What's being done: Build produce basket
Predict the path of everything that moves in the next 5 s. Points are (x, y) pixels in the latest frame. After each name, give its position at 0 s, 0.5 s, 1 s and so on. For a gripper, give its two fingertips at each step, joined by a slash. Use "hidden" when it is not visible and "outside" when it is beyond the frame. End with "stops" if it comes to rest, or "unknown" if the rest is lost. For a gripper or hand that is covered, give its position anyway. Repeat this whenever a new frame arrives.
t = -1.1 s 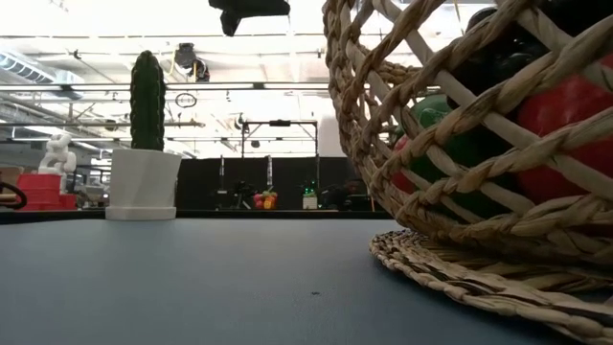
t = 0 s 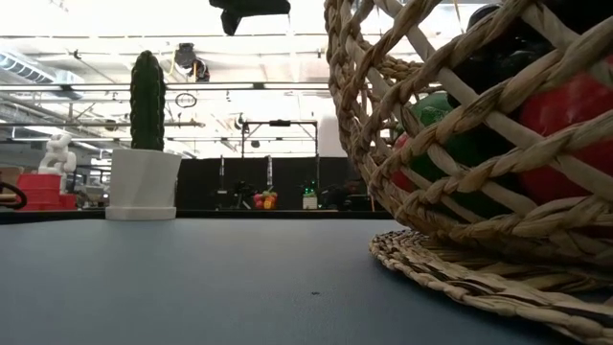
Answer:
robot's left gripper: (290, 11)/(290, 10) (292, 15)/(292, 14) (279, 38)/(279, 38) (225, 58)/(224, 58) (190, 77)/(190, 77) (175, 78)/(175, 78) (166, 80)/(166, 80) (161, 85)/(161, 85) (159, 85)/(159, 85) (149, 84)/(149, 84) (147, 83)/(147, 83)

